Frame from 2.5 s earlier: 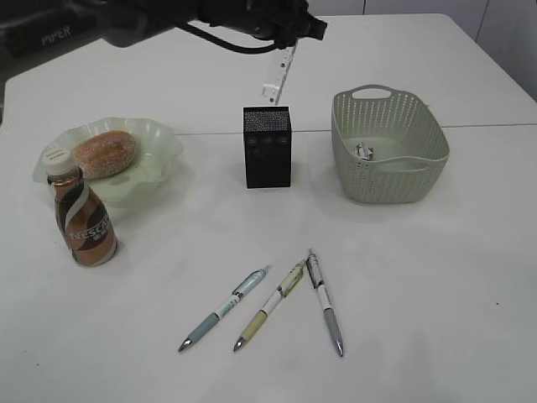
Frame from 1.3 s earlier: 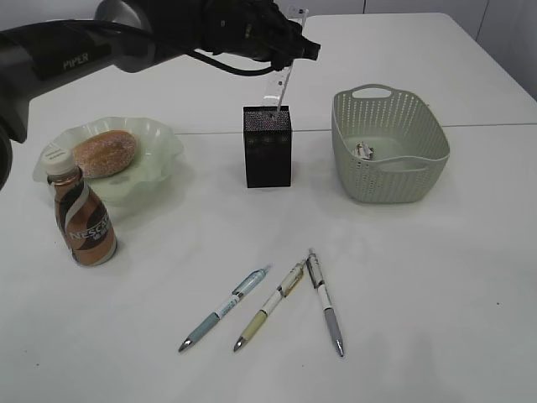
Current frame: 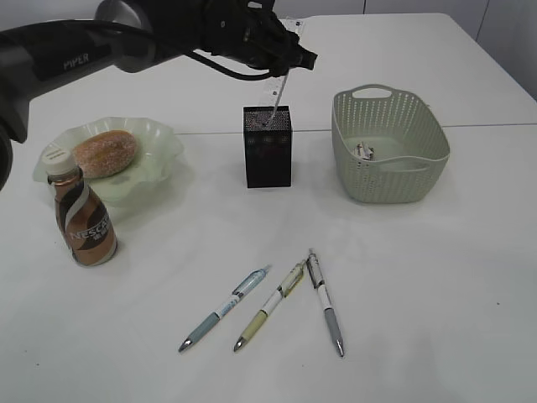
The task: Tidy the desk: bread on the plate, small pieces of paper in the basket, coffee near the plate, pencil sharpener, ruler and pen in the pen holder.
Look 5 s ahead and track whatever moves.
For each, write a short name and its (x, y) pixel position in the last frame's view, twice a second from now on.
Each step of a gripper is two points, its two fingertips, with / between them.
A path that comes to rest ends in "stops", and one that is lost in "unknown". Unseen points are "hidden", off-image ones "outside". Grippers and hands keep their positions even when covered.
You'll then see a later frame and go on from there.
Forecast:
clear plastic ruler: (279, 72) (279, 73) (279, 74) (278, 74) (277, 84) (277, 107) (278, 111) stops
robot's left gripper: (281, 55)/(298, 60) (281, 56)/(297, 61) (280, 56)/(297, 62) (280, 56)/(297, 62) (280, 56)/(298, 62) (280, 56)/(298, 62) (278, 56)/(301, 63) (273, 62)/(303, 71) (272, 45)/(303, 53) (255, 19)/(289, 26) (208, 61)/(244, 69)

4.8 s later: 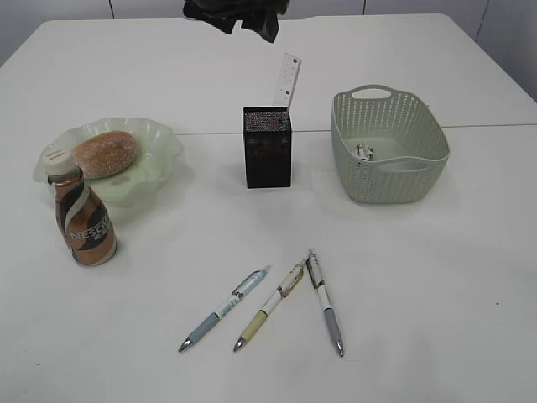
robot's left gripper: (234, 30)/(269, 37) (221, 66)/(256, 71) (221, 138)/(253, 148) (216, 209)/(243, 223) (226, 239)/(252, 255) (221, 273)/(247, 290) (215, 282)/(239, 299) (223, 279)/(244, 295) (221, 285)/(243, 301) (223, 286)/(244, 300) (224, 292)/(243, 306)

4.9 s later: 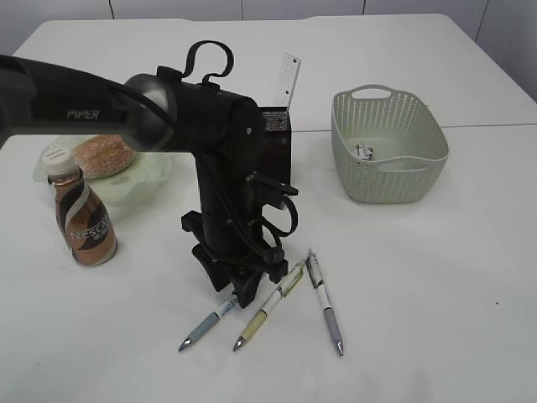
blue pen: (225, 308) (226, 307) (228, 307) (228, 254) (227, 186) (226, 117) (234, 77) (243, 47) (258, 70) hidden hidden
robot's left gripper: (224, 288)/(244, 301) (226, 295)/(241, 305) (234, 300)/(239, 303) (238, 260)/(243, 263) (209, 225)/(214, 228) (229, 118)/(234, 119) (222, 20)/(228, 20) (249, 43)/(254, 43) (264, 65)/(268, 65) (266, 83)/(275, 83) (258, 98)/(280, 100)

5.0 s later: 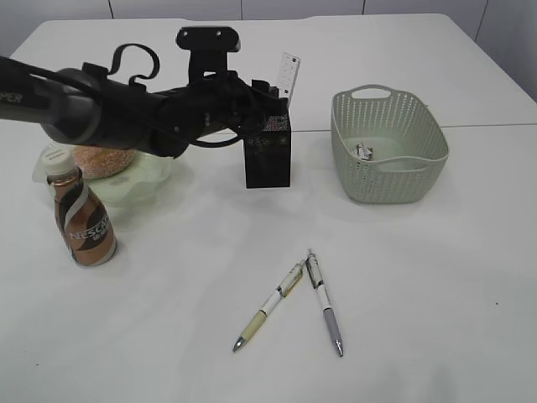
yellow-green and white pen: (270, 305) (270, 305) (270, 305) (270, 305) (270, 305) (270, 305) (270, 305) (270, 305) (258, 299) (242, 292) (246, 228)
robot's left gripper: (257, 94)/(280, 95) (237, 82)/(261, 84) (206, 169)/(231, 176) (242, 267)/(266, 283) (260, 285)/(282, 301) (271, 286)/(289, 300) (262, 300)/(279, 313) (262, 305)/(277, 317) (266, 310)/(270, 314) (251, 308)/(255, 311) (232, 270)/(237, 272)

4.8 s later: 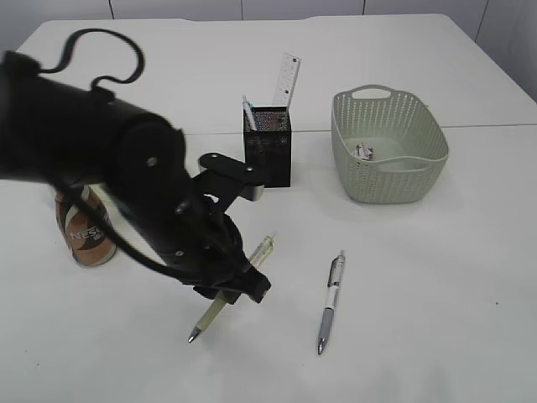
yellow-green and white pen: (232, 287) (267, 140) (271, 53) (261, 52) (258, 76) (259, 107) (257, 131) (256, 136) stops
robot's left gripper: (228, 293)/(232, 296) (270, 161)/(275, 162) (271, 55)/(275, 56) (272, 65)/(277, 65) (263, 94)/(268, 95) (260, 102)/(267, 103) (252, 118)/(274, 120) (242, 78)/(266, 80) (149, 64)/(174, 72) (5, 102)/(38, 112) outside
robot's right gripper: outside outside outside outside outside outside outside outside (526, 62)/outside (391, 149)/(435, 149) (349, 230)/(389, 229)

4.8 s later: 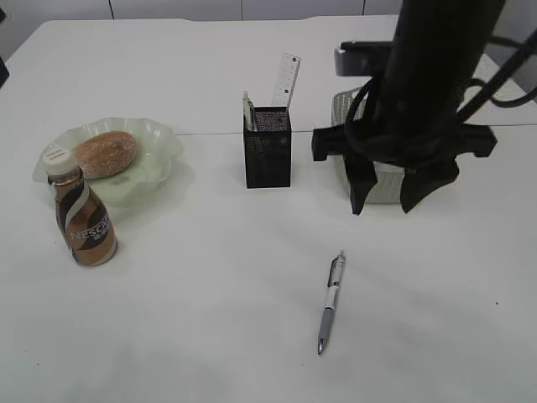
grey and white pen: (331, 302) (331, 302) (331, 302) (331, 302) (331, 302) (331, 302) (331, 302) (322, 286) (313, 270) (304, 222) (283, 125)
robot's right gripper: (360, 207)/(401, 206) (341, 240)/(380, 242) (329, 281)/(366, 284) (321, 299)/(356, 302) (313, 285)/(347, 289) (315, 298)/(348, 301) (315, 297)/(346, 300) (327, 298)/(332, 298) (317, 296)/(321, 294) (314, 232)/(319, 230) (289, 125)/(294, 124)

